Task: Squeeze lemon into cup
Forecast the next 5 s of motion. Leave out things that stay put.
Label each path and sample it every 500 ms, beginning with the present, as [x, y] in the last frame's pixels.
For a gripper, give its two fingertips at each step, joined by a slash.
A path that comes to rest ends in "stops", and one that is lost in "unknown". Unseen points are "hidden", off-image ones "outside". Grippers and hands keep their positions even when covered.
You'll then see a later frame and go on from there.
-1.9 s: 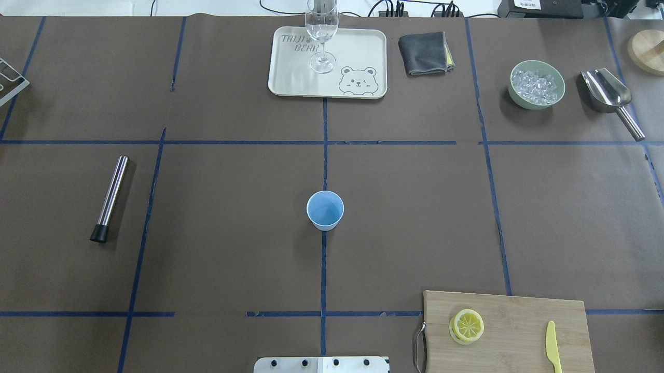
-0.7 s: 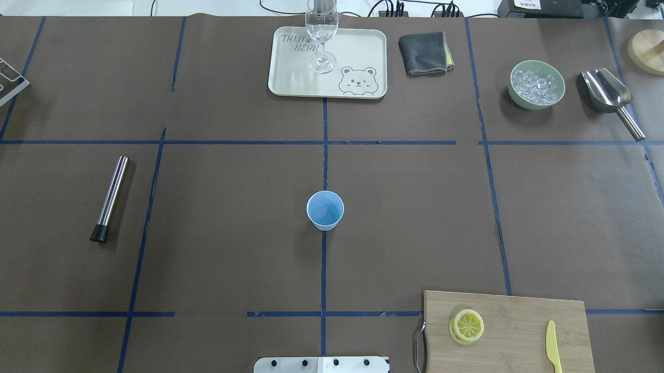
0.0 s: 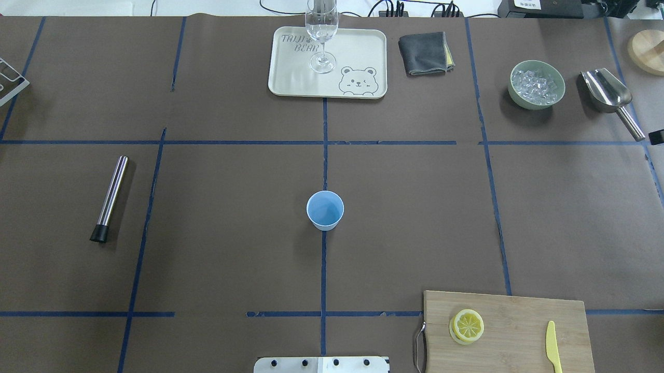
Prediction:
robot's right gripper: [649, 141]/outside [573, 197]/[616, 189] [502, 258]/[547, 254] [468, 309]/[512, 305] [447, 324]/[489, 323] [448, 324]/[490, 323] [449, 326]/[490, 324] [451, 325]/[485, 324] stops

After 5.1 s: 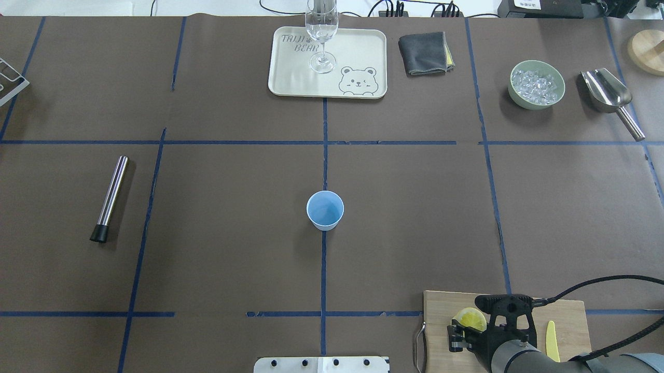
lemon slice: [473, 322] [470, 314] [466, 299] [430, 275] [400, 259] hidden hidden hidden [324, 222] [325, 217] [326, 216]
robot's right gripper: [453, 326]/[479, 325] [454, 320]/[471, 320] [458, 307]/[464, 307] [419, 288]/[426, 289] [373, 251]/[381, 252] [330, 204]/[337, 205] [316, 195]/[323, 196] [320, 204]/[333, 205] [308, 205]/[343, 207] [304, 204]/[348, 205] [357, 160]/[401, 154]

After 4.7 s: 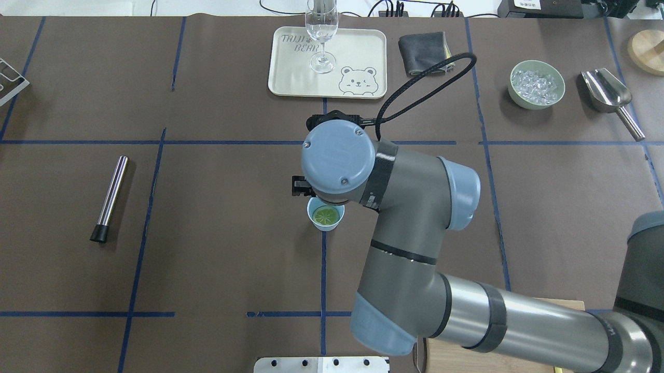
steel muddler with black tip: [109, 199] [109, 199] [109, 199] [109, 199] [109, 199] [109, 199] [109, 199] [109, 199] [109, 199] [110, 198] [126, 185]
robot's left gripper: outside outside outside outside/[23, 107] [52, 105]/[85, 118] [76, 120]/[110, 131] [94, 148]/[121, 157] [110, 163]/[134, 168] [111, 169]/[134, 173] [120, 171]/[130, 173] [134, 157]/[145, 160]
robot's right gripper: [314, 194]/[358, 193] [392, 141]/[435, 132] [506, 114]/[545, 99] [629, 139]/outside outside outside outside stops

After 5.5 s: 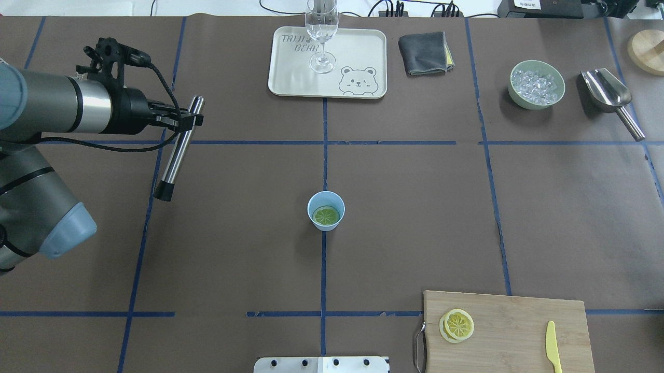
steel muddler with black tip: [179, 148] [220, 154] [261, 159] [302, 165] [327, 182] [335, 186] [332, 189] [332, 190] [331, 164] [302, 126] [242, 104]
robot's left gripper: [192, 116]/[201, 120] [221, 90]/[229, 97] [278, 98]/[284, 107] [312, 136]/[318, 149] [340, 159]/[346, 172] [346, 159]/[353, 172] [340, 166]/[347, 178] [342, 168]/[349, 180] [342, 138]/[349, 150] [317, 93]/[326, 104] [262, 65]/[272, 74]

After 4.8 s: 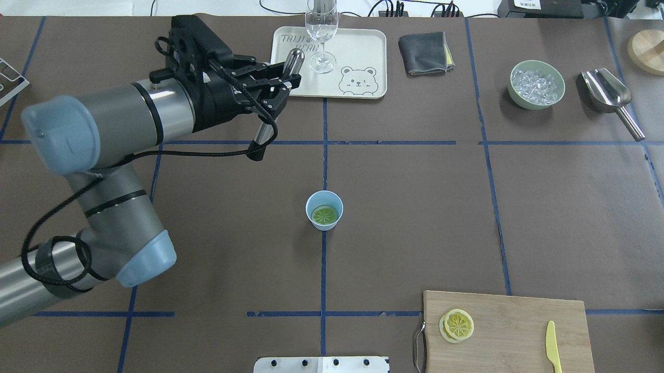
steel muddler with black tip: [275, 105] [188, 102] [121, 138] [86, 168] [76, 176] [88, 193] [97, 202] stops
robot's left gripper: [289, 70]/[299, 80] [206, 67]/[217, 75] [139, 104]/[150, 109] [93, 137]/[106, 138] [78, 146]/[91, 148] [91, 163]/[103, 165] [101, 173]/[113, 175] [101, 173]/[116, 175] [82, 152]/[119, 163] outside outside

